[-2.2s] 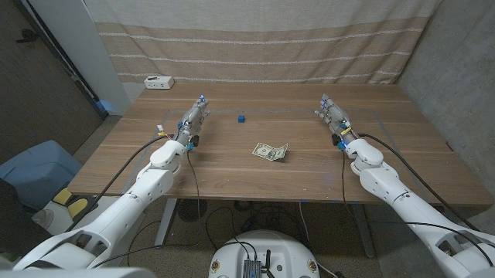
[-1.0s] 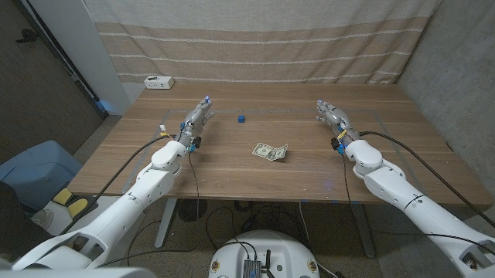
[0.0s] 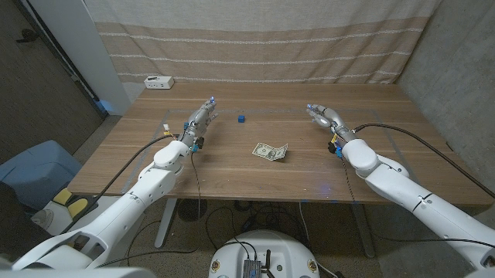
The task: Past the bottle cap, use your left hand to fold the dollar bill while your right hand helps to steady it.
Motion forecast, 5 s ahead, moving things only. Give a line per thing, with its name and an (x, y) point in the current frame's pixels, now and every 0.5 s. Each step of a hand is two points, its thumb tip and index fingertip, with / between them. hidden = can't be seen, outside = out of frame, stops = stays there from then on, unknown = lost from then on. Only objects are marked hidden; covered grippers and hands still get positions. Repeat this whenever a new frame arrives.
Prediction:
left robot hand: (212, 102)/(213, 97) (214, 103)/(214, 98) (216, 103)/(216, 99) (217, 104)/(218, 100) (218, 105)/(219, 101) (219, 107)/(220, 103) stops
right robot hand: (309, 111)/(309, 106) (306, 115)/(304, 108) (303, 118)/(300, 111) (299, 120)/(296, 114) (295, 124)/(291, 118) (291, 128)/(287, 122) (287, 133)/(283, 127) (285, 138)/(281, 131) (284, 142)/(280, 133) (283, 147)/(279, 138) (282, 153)/(278, 144)

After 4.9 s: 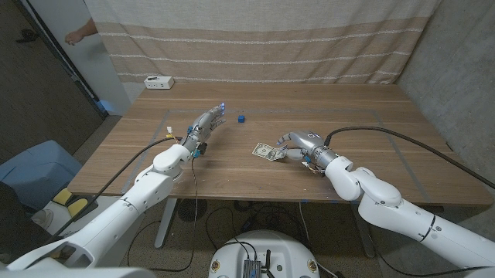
dollar bill: (270, 151) (270, 152) (272, 153) (274, 153) (274, 153) (275, 153) (275, 153) (276, 153) (278, 154) (279, 154) (283, 157)
dark wooden door: (40, 89) (41, 89) (44, 89) (51, 90) (54, 90) (53, 90) (50, 90) (46, 89) (43, 89) stops
left robot hand: (223, 108)/(223, 104) (222, 109)/(223, 104) (224, 110)/(225, 106) (230, 116)/(231, 113) (240, 121)/(244, 119) (247, 126)/(252, 126) (251, 128)/(259, 129) (255, 130)/(264, 131) (260, 129)/(271, 132) (264, 130)/(275, 134) (268, 133)/(278, 136)
right robot hand: (282, 152)/(278, 143) (282, 155)/(278, 149) (284, 159)/(282, 153) (287, 162)/(285, 155) stops
human hand: (67, 42)/(68, 44) (29, 37)/(26, 40) (39, 39)/(39, 46) (50, 38)/(47, 42) (71, 46)/(68, 51) (77, 48)/(75, 53) outside outside outside outside outside

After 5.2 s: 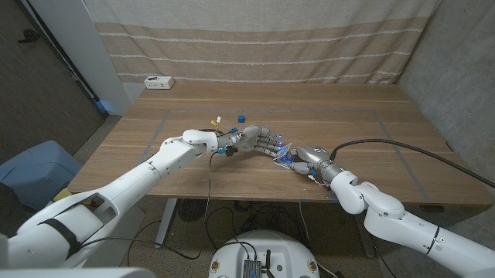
dollar bill: (285, 158) (284, 157) (285, 157) (288, 158) (289, 159) (293, 160) (297, 160) stops
left robot hand: (270, 134)/(280, 137) (271, 134)/(280, 138) (273, 132)/(282, 135) (276, 125)/(286, 126) (276, 123)/(286, 124) (282, 128)/(291, 132) (285, 133)/(294, 138) (285, 135)/(293, 139) (286, 136)/(294, 139) (287, 134)/(297, 138) (284, 132)/(292, 134)
right robot hand: (288, 164)/(287, 158) (290, 163)/(289, 157) (292, 161)/(289, 157) (292, 161)/(286, 156) (292, 162)/(286, 156) (294, 162)/(290, 158) (295, 163)/(294, 157) (302, 155)/(299, 147) (313, 146)/(309, 140) (311, 152)/(308, 146) (309, 157)/(305, 151)

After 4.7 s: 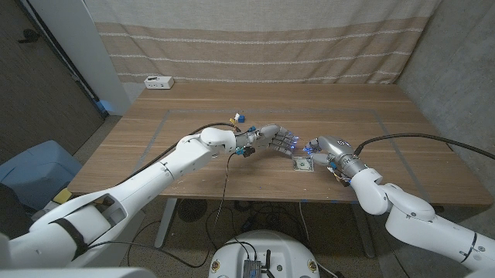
left robot hand: (287, 134)/(298, 137) (283, 131)/(288, 131) (276, 131)/(280, 132) (274, 140)/(278, 143) (279, 148)/(283, 151) (286, 153)/(289, 156) (292, 156)/(296, 160) (296, 159)/(300, 162) (300, 158)/(304, 161) (302, 153)/(307, 155) (301, 154)/(306, 157)
right robot hand: (309, 155)/(306, 149) (309, 159)/(304, 152) (307, 161)/(302, 154) (305, 163)/(302, 158) stops

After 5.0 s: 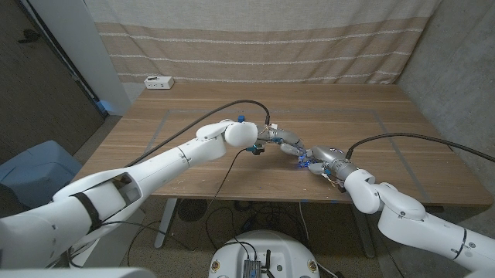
left robot hand: (301, 154)/(306, 157) (303, 158)/(309, 159) (309, 159)/(313, 161) (310, 160)/(314, 162) (309, 160)/(313, 162) (308, 160)/(312, 162) (307, 158)/(312, 158) (306, 153)/(311, 153) (307, 153)/(310, 154) (307, 156)/(311, 156) (306, 162)/(311, 158)
right robot hand: (308, 165)/(305, 160) (308, 165)/(305, 160) (316, 156)/(313, 147) (318, 152)/(313, 146) (317, 153)/(313, 148) (314, 157)/(313, 153) (312, 160)/(311, 156) stops

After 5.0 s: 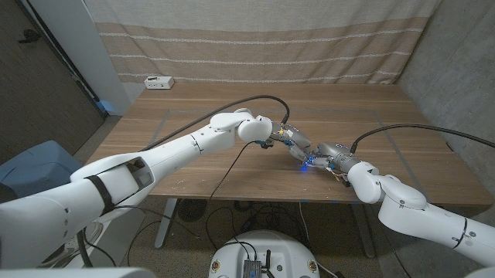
left robot hand: (306, 162)/(311, 158) (306, 164)/(312, 160) (306, 163)/(311, 159) (304, 158)/(309, 156) (303, 155)/(308, 154) (303, 156)/(308, 154) (304, 156)/(309, 154) (305, 156)/(309, 154) (306, 150)/(310, 150) (308, 143)/(312, 145) (309, 138)/(312, 142)
right robot hand: (312, 161)/(309, 158) (312, 161)/(310, 158) (311, 161)/(309, 158) (310, 161)/(308, 158) (310, 160)/(307, 158) (309, 160)/(306, 158) (309, 160)/(307, 158) (309, 160)/(307, 158) (311, 155)/(309, 152) (313, 149)/(311, 144) (314, 146)/(312, 140)

